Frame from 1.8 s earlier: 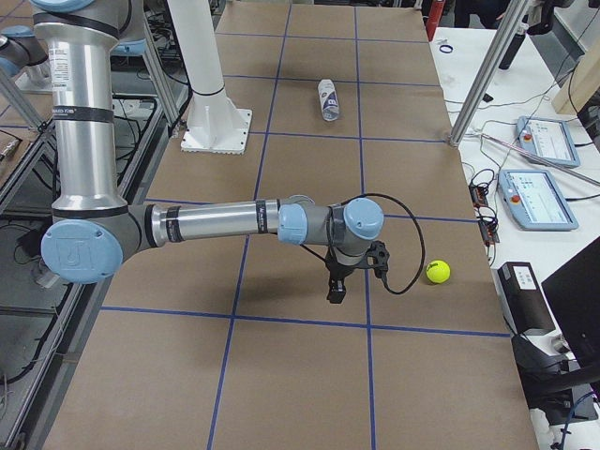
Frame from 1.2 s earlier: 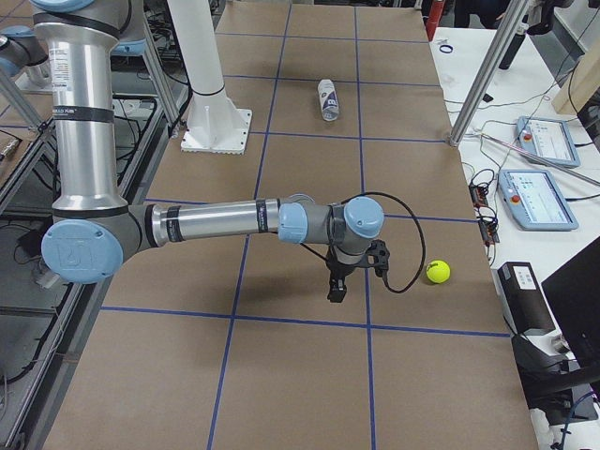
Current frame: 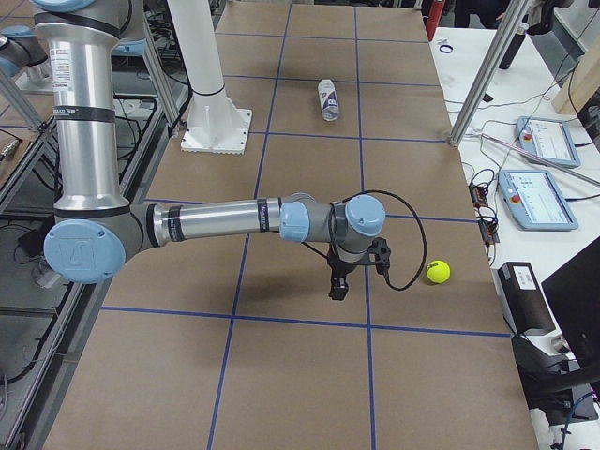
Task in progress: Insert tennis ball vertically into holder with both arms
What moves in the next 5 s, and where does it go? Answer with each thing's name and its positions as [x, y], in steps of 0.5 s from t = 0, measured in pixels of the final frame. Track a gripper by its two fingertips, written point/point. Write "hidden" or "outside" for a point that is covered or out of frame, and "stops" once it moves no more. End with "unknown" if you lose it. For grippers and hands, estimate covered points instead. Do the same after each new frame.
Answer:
robot's left gripper: outside/[331, 3] [336, 5]/[334, 11] [344, 25]/[336, 29] [353, 47]/[339, 52] [352, 65]/[336, 71] [350, 86]/[333, 92] [346, 98]/[327, 103] [343, 108]/[323, 110] [341, 111]/[322, 113] stops

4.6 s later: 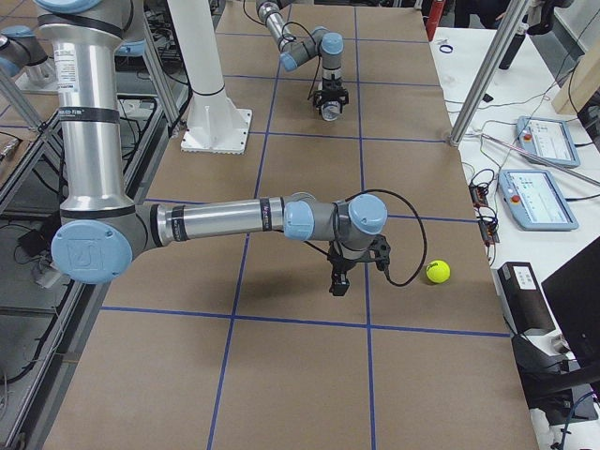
clear tennis ball can: [328, 99] [328, 99] [328, 99] [333, 98] [337, 95] [338, 96] [338, 102] [338, 108] [336, 111] [333, 113] [332, 113]
robot's left gripper: [339, 113]/[320, 115] [338, 114]/[319, 116] [339, 115]/[322, 116] [342, 108]/[326, 111] [352, 95]/[335, 101] [359, 87]/[343, 94] [353, 90]/[339, 95] [352, 87]/[339, 93] [348, 88]/[335, 94] [345, 92]/[332, 98] [344, 93]/[331, 99]
robot's right gripper: [330, 261]/[333, 290] [330, 261]/[332, 290] [330, 261]/[332, 290] [330, 261]/[332, 290] [335, 256]/[339, 286] [341, 243]/[350, 271] [343, 233]/[351, 259] [344, 224]/[353, 251] [345, 222]/[355, 248] [344, 222]/[353, 247] [345, 210]/[351, 234]

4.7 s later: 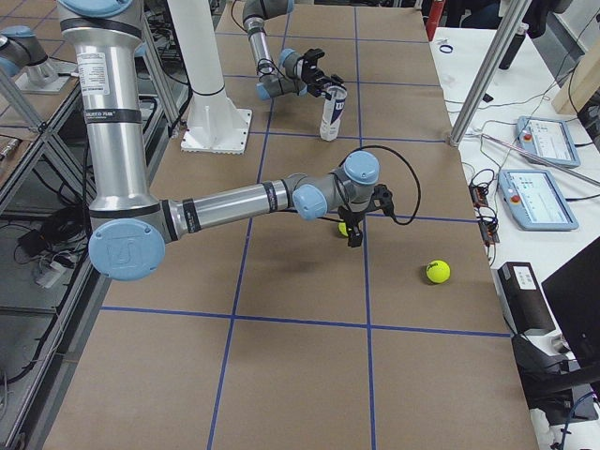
yellow tennis ball: [349, 227] [349, 227] [349, 227] [349, 226] [349, 225] [354, 206] [357, 178] [354, 133] [351, 88] [344, 86] [338, 85]
robot's right gripper: [343, 219]/[351, 244] [345, 207]/[350, 229] [345, 209]/[351, 229] [346, 215]/[352, 234] [345, 219]/[350, 234] [348, 211]/[352, 225] [358, 166]/[358, 180] [356, 105]/[352, 120] [349, 79]/[343, 94] [341, 79]/[335, 93] [338, 79]/[333, 94]

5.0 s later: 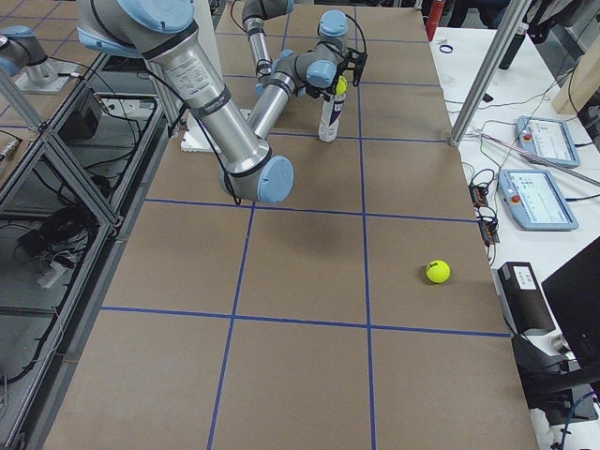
yellow tennis ball: [338, 85] [337, 88] [336, 90] [336, 91] [329, 111] [322, 132] stops
robot's right gripper: [338, 79]/[333, 94] [338, 79]/[332, 94] [339, 77]/[332, 95] [339, 77]/[332, 94] [339, 76]/[332, 94] [338, 77]/[331, 94] [348, 100]/[341, 119] [372, 151]/[369, 170] [410, 217]/[411, 237] [429, 249]/[432, 269] [428, 253]/[429, 272]

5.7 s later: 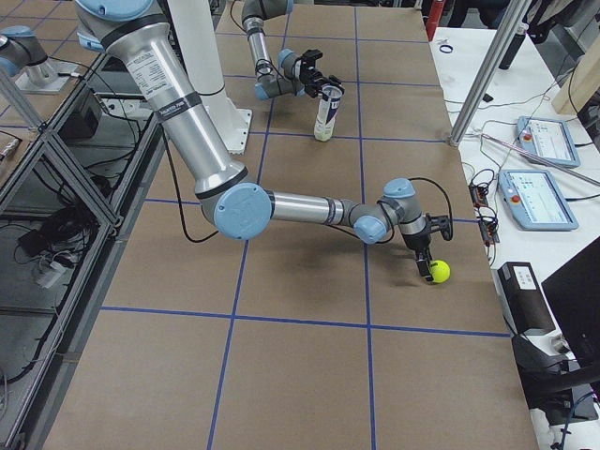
yellow tennis ball: [438, 272] [438, 272] [439, 271] [439, 263] [432, 226] [396, 175] [360, 123] [342, 96] [336, 88] [334, 84] [332, 81]
robot's right gripper: [431, 263]/[433, 281] [435, 264]/[436, 283] [438, 262]/[438, 280] [441, 262]/[441, 276] [436, 222]/[434, 235] [396, 152]/[389, 165] [357, 108]/[347, 122] [342, 85]/[332, 98] [334, 76]/[325, 89] stops

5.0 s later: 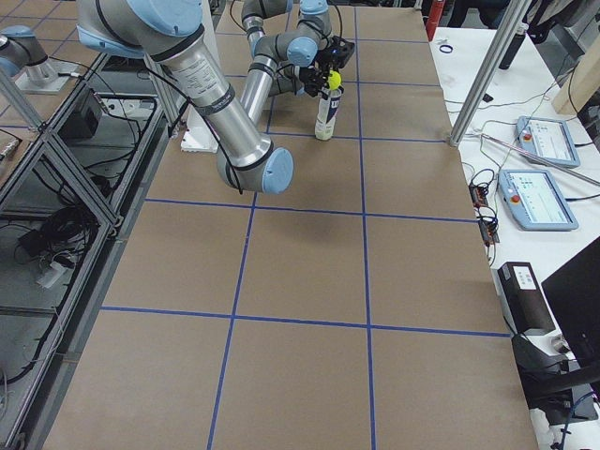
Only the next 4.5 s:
yellow tennis ball: [332, 81] [332, 84] [332, 88] [329, 101] [325, 118] stops
robot's left gripper: [342, 92]/[328, 99] [342, 92]/[328, 99] [342, 92]/[328, 99] [342, 92]/[328, 99] [342, 91]/[327, 98] [342, 86]/[325, 93] [336, 78]/[319, 84] [335, 63]/[319, 68] [349, 46]/[339, 54] [362, 31]/[357, 42]
robot's right gripper: [336, 75]/[327, 88] [335, 77]/[327, 89] [338, 72]/[327, 90] [338, 70]/[326, 88] [339, 69]/[328, 88] [340, 72]/[328, 91] [348, 77]/[336, 97] [355, 91]/[344, 111] [360, 115]/[351, 136] [368, 133]/[361, 153]

